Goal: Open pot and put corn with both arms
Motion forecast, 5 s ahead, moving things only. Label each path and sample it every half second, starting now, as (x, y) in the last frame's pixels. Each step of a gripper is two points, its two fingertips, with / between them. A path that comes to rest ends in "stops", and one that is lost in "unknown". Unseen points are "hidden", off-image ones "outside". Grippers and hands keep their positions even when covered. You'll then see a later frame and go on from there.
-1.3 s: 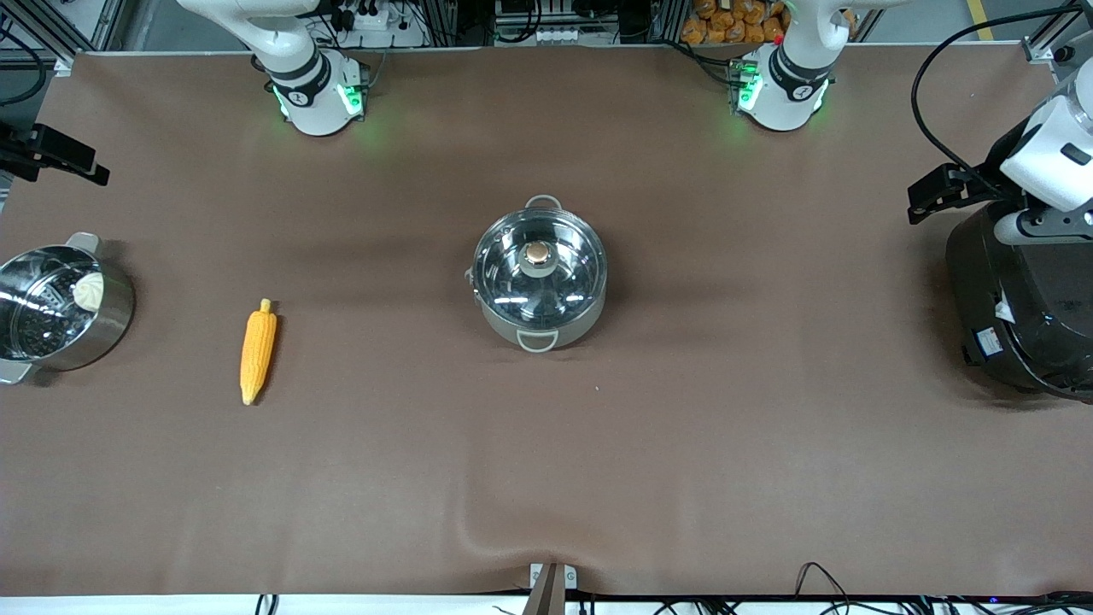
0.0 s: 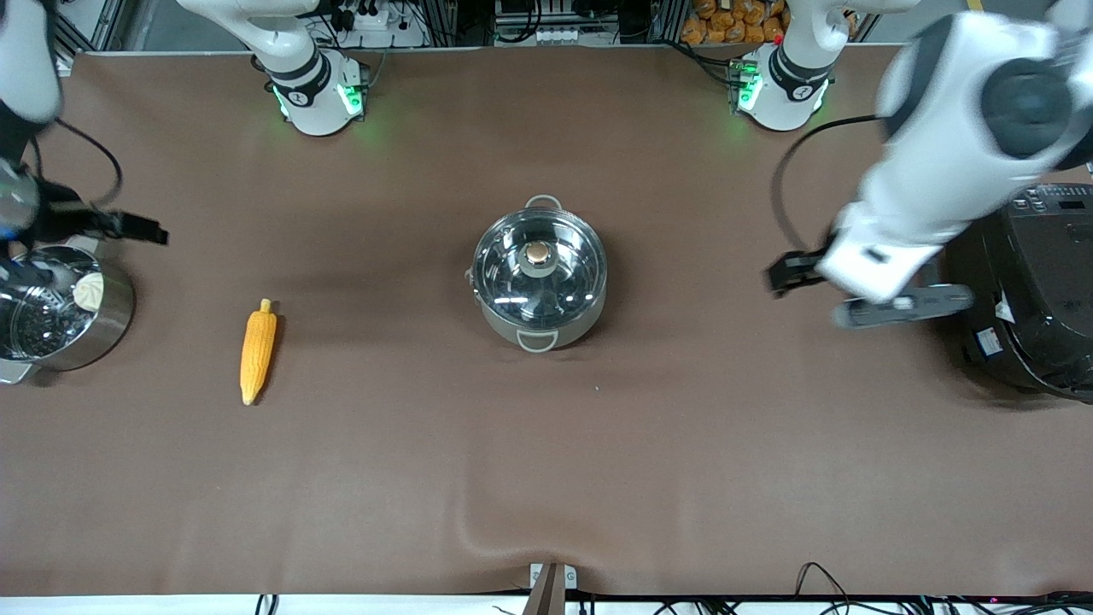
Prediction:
yellow corn cob: (258, 352) (258, 352) (258, 352) (258, 352) (257, 351) (253, 349) (261, 350) (305, 341) (395, 319) hidden hidden
glass pot lid: (538, 266) (538, 266) (538, 266) (538, 266) (538, 266) (538, 266) (542, 263) (596, 262) (713, 263) (813, 273) (807, 291)
robot's left gripper: (779, 293)/(843, 282) (583, 294)/(636, 274) (518, 289)/(564, 267) (515, 272)/(559, 249) (521, 268)/(556, 249) (525, 265)/(552, 250) (527, 265)/(550, 252) (552, 255)/(576, 238) (671, 250)/(699, 234) (814, 269)/(843, 256) (812, 295)/(838, 285)
robot's right gripper: (108, 234)/(164, 238) (172, 305)/(222, 309) (225, 345)/(270, 342) (225, 354)/(267, 350) (242, 357)/(275, 355) (251, 352)/(267, 351) (260, 348)/(260, 348) (301, 349)/(301, 349) (373, 332)/(373, 332) (472, 292)/(473, 292) (511, 292)/(511, 291)

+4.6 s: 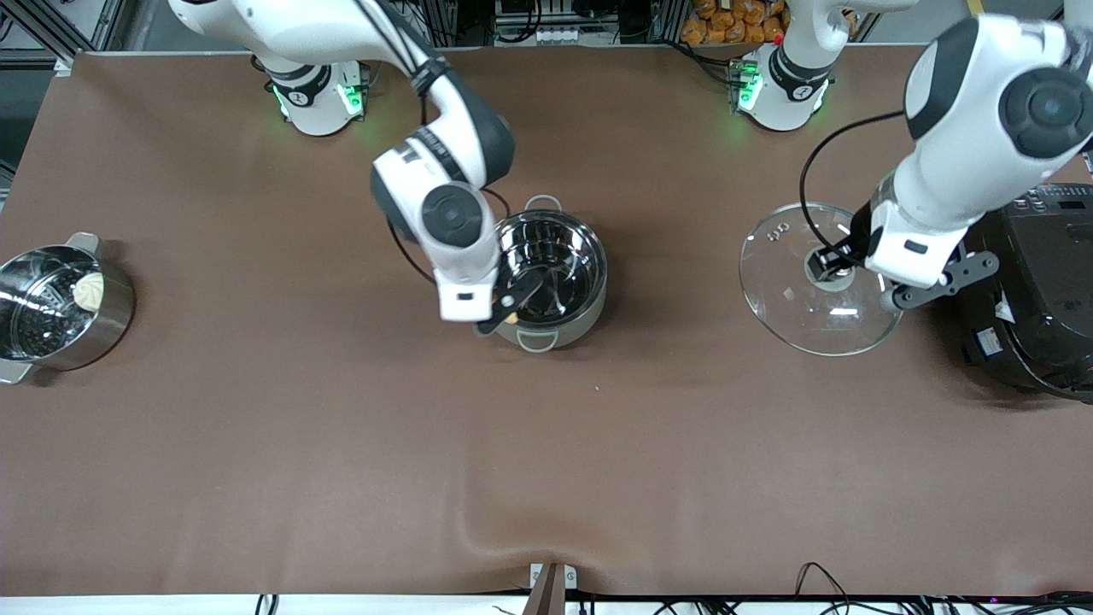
yellow corn cob: hidden (516, 270) (525, 276) (527, 278) (530, 275) stops
glass pot lid: (821, 278) (804, 293) (789, 298) (779, 300) stops
robot's left gripper: (818, 275)/(847, 263) (807, 297)/(832, 286) (785, 294)/(807, 285) (775, 301)/(796, 292) (771, 302)/(791, 293) (766, 311)/(803, 295) (819, 312)/(867, 290) (891, 289)/(953, 274) (922, 261)/(991, 249) (911, 245)/(981, 237) (910, 244)/(982, 238)
robot's right gripper: (478, 291)/(478, 291) (517, 290)/(517, 290) (527, 298)/(535, 285) (527, 307)/(550, 270) (481, 318)/(515, 280) (305, 335)/(361, 304) (120, 303)/(195, 286) (54, 243)/(131, 234) (59, 236)/(128, 232) (66, 219)/(134, 219) (69, 215)/(135, 217)

